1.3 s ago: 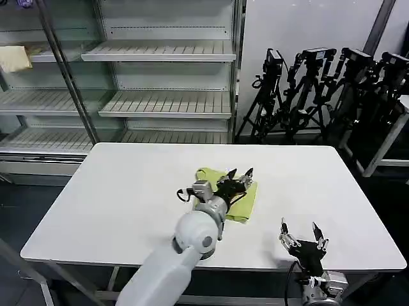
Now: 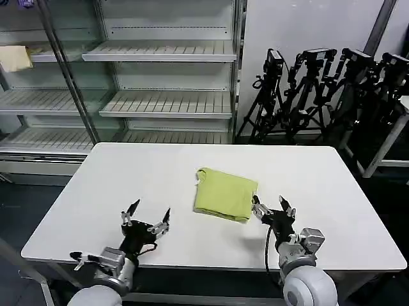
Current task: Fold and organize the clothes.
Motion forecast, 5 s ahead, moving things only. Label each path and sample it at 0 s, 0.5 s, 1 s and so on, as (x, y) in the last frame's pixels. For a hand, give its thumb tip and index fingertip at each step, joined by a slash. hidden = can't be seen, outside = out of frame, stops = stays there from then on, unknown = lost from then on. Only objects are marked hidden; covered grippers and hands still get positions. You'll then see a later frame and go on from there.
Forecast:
robot's left gripper: (151, 210) (185, 214) (196, 207) (193, 204) (179, 204) (175, 202) (180, 196) (179, 181) (193, 184) (189, 193) (206, 200)
robot's right gripper: (267, 195) (285, 198) (293, 202) (299, 202) (301, 201) (303, 202) (307, 203) (310, 205) (315, 207) (318, 208) (323, 207)

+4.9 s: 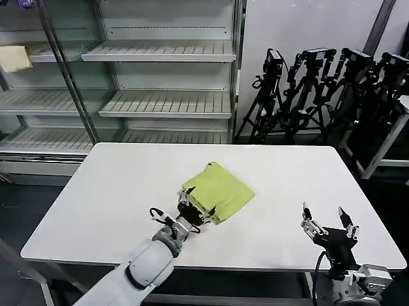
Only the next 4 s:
folded lime-green garment: (219, 192) (219, 191) (219, 189) (219, 187) stops
human hand on the left: outside outside (396, 184)/(390, 182) (386, 185)/(379, 182) (381, 185)/(374, 182) (382, 184)/(377, 181) (386, 183)/(380, 180) (387, 184)/(381, 183) (390, 188)/(383, 187)
human hand on the right: outside outside (390, 188)/(387, 193) (387, 190)/(385, 194) (384, 189)/(382, 193) (382, 186)/(381, 190) (383, 184)/(381, 187) (388, 185)/(385, 189) (394, 189)/(391, 194)
robot's left gripper: (201, 199) (220, 203) (233, 196) (241, 187) (243, 174) (242, 161) (241, 154) (197, 157) (156, 180)
robot's right gripper: (322, 207) (329, 205) (335, 203) (339, 202) (344, 202) (344, 202) (339, 200) (324, 198) (310, 199)

